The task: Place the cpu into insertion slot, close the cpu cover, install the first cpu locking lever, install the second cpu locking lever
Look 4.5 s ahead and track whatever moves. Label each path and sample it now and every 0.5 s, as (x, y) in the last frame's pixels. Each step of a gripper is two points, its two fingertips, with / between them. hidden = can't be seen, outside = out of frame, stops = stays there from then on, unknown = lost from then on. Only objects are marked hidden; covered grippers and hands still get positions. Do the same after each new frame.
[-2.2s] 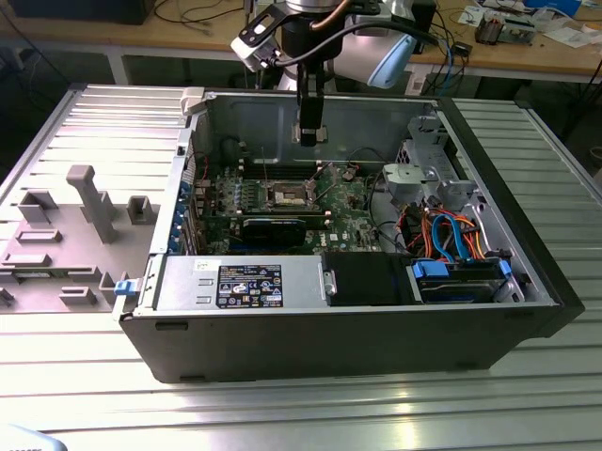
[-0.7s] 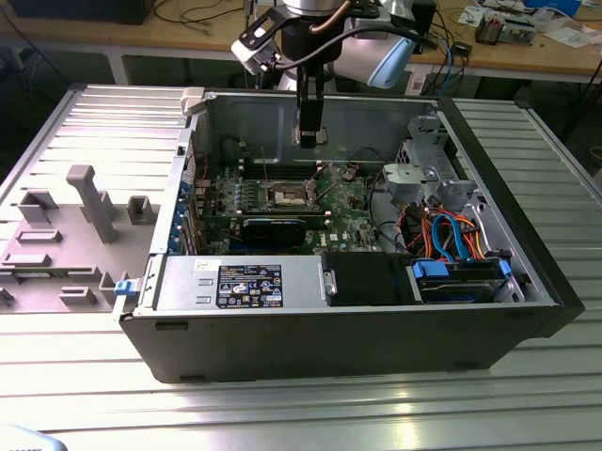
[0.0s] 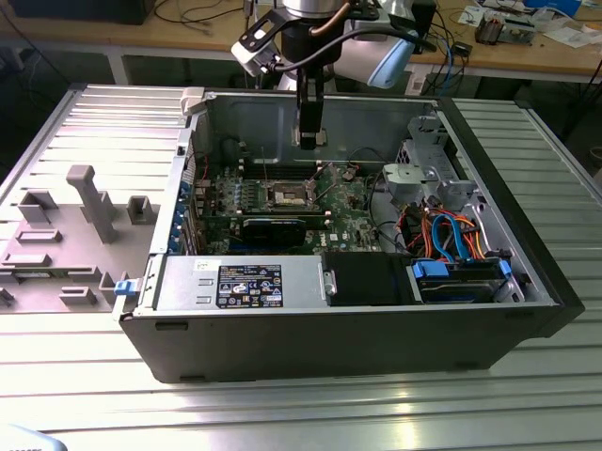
silver cpu chip: (309, 137) (309, 138) (309, 142) (308, 146) (308, 152) (307, 153) (307, 154) (306, 160) (306, 165) (306, 166)
gripper: (307, 149)/(307, 131) (307, 150)/(306, 132) (307, 154)/(306, 136) (306, 162)/(305, 144) (306, 163)/(305, 145) (306, 164)/(305, 147) (305, 166)/(305, 149) (304, 176)/(304, 158) stops

